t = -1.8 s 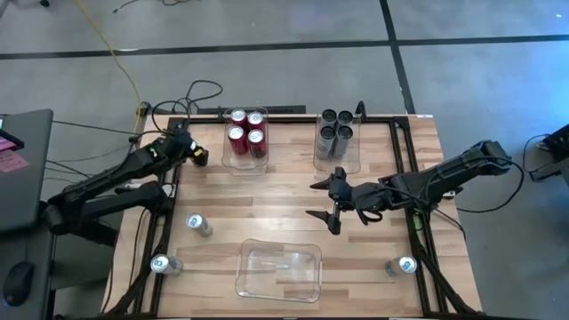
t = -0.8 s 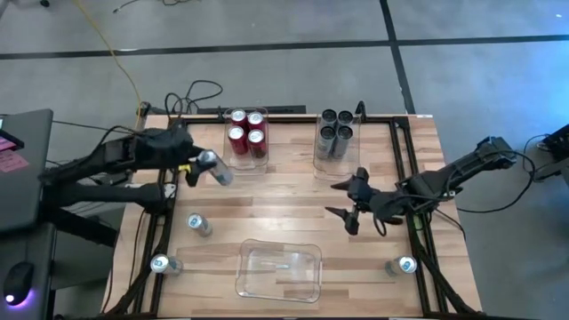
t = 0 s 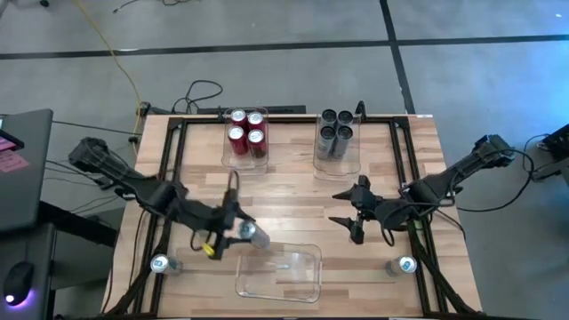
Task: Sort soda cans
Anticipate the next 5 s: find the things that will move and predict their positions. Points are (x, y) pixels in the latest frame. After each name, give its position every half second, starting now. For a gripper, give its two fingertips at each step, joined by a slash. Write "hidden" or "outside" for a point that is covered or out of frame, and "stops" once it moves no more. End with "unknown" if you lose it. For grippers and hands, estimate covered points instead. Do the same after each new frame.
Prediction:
silver soda can: (254, 235) (262, 249) stops
robot's left gripper: (256, 222)/(252, 240) (266, 240)/(263, 257) (266, 243)/(264, 259) (268, 240)/(266, 258) (262, 229)/(260, 254) (246, 200)/(251, 225) (244, 201)/(249, 226) stops
robot's right gripper: (329, 219)/(333, 198) (331, 227)/(335, 206) (328, 233)/(331, 211) (317, 239)/(321, 217) (337, 227)/(344, 208) (373, 237)/(387, 225) (392, 253)/(409, 244) (396, 259)/(414, 251) (394, 271)/(412, 262) (401, 276)/(418, 267) (392, 270)/(405, 263)

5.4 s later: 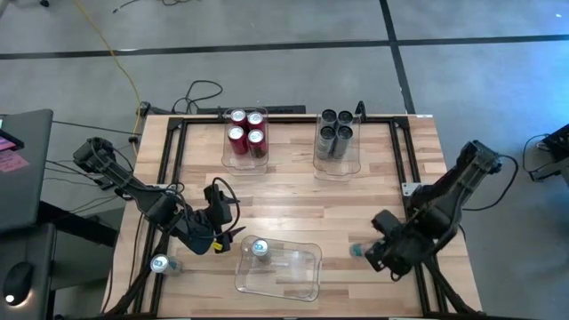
silver soda can: (365, 250) (327, 245) (290, 247) (284, 248) hidden hidden hidden hidden hidden hidden (284, 246)
robot's left gripper: (241, 203)/(246, 227) (239, 204)/(244, 228) (235, 208)/(240, 232) (235, 210)/(239, 233) (235, 210)/(239, 233) (235, 210)/(239, 233) (234, 210)/(239, 233) (234, 210)/(239, 233) (227, 208)/(232, 231) (194, 201)/(203, 222) (187, 203)/(197, 225)
robot's right gripper: (376, 257)/(387, 249) (340, 252)/(349, 240) (304, 249)/(309, 235) (303, 252)/(306, 237) (298, 252)/(300, 237) (294, 252)/(296, 235) (290, 254)/(292, 237) (288, 252)/(290, 232) (289, 254)/(292, 228) (292, 244)/(297, 216) (306, 225)/(316, 198)

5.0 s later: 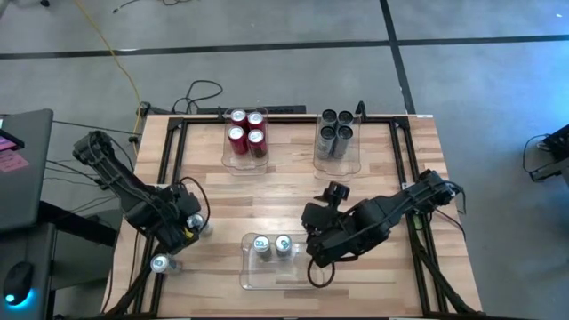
silver soda can: (199, 225) (199, 225) (199, 225) (199, 225) (199, 225) (199, 225) (202, 230) (220, 246) hidden hidden hidden
robot's left gripper: (187, 203)/(197, 225) (186, 199)/(196, 221) (185, 198)/(196, 219) (189, 206)/(199, 227) (192, 208)/(199, 226) (194, 211)/(199, 225) (193, 215)/(198, 228) (214, 228)/(217, 243) (239, 249)/(239, 267) (253, 249)/(254, 266) (257, 252)/(259, 270)
robot's right gripper: (306, 225)/(316, 198) (306, 224)/(316, 197) (306, 224)/(316, 198) (307, 225)/(317, 199) (306, 225)/(317, 199) (306, 225)/(317, 198) (316, 221)/(329, 192) (326, 208)/(338, 179) (331, 197)/(345, 171) (331, 202)/(345, 177) (332, 206)/(346, 181)

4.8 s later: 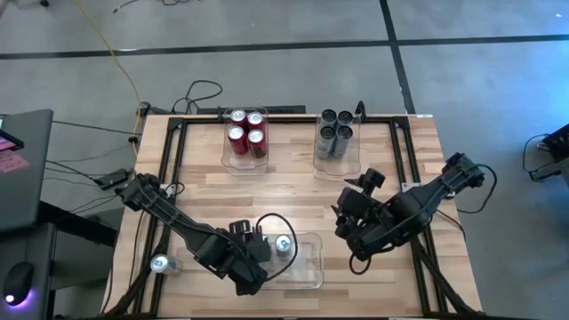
robot's left gripper: (255, 248)/(257, 265) (258, 257)/(258, 275) (259, 260)/(260, 277) (259, 255)/(260, 279) (244, 247)/(247, 274) (217, 266)/(221, 295) (227, 247)/(229, 275) (238, 209)/(239, 233) (186, 225)/(188, 244) (163, 254)/(170, 270) (157, 259)/(165, 276)
robot's right gripper: (332, 205)/(346, 180) (332, 206)/(346, 180) (332, 206)/(345, 181) (332, 208)/(345, 183) (330, 206)/(344, 182) (331, 209)/(346, 186) (323, 212)/(338, 189) (317, 235)/(324, 207) (336, 207)/(350, 183) (332, 209)/(345, 188) (330, 209)/(343, 188)

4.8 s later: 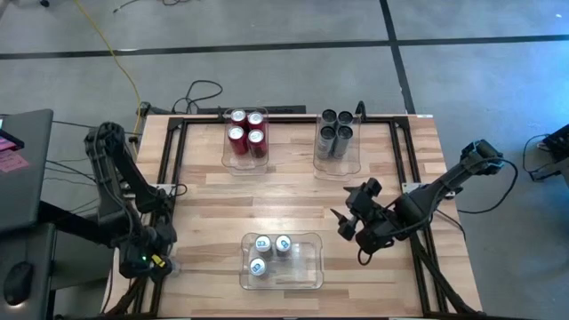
silver soda can: (166, 265) (166, 265) (171, 261) (186, 253) (215, 249) (241, 250) (264, 254) (275, 260) hidden hidden hidden
robot's left gripper: (159, 257)/(168, 274) (159, 254)/(166, 273) (162, 254)/(167, 266) (184, 245)/(187, 259) (209, 237)/(207, 253) (240, 238)/(234, 255) (254, 241)/(246, 258) (268, 248)/(257, 264) (277, 251)/(267, 265) (278, 256)/(268, 270) (280, 257)/(270, 271)

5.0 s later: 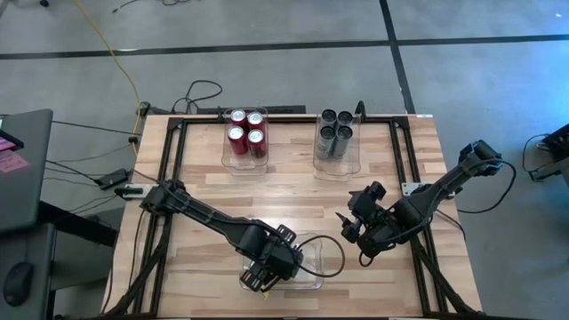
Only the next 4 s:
robot's left gripper: (280, 257)/(270, 271) (276, 258)/(265, 271) (275, 264)/(264, 279) (276, 259)/(264, 278) (277, 252)/(266, 272) (254, 239)/(251, 265) (243, 241)/(247, 264) (242, 232)/(243, 236) (231, 224)/(231, 224)
robot's right gripper: (336, 213)/(349, 193) (335, 214)/(348, 194) (335, 215)/(348, 194) (335, 215)/(348, 194) (333, 218)/(346, 197) (321, 262)/(326, 235) (302, 299)/(297, 276) (296, 288)/(295, 286) (295, 288)/(295, 288)

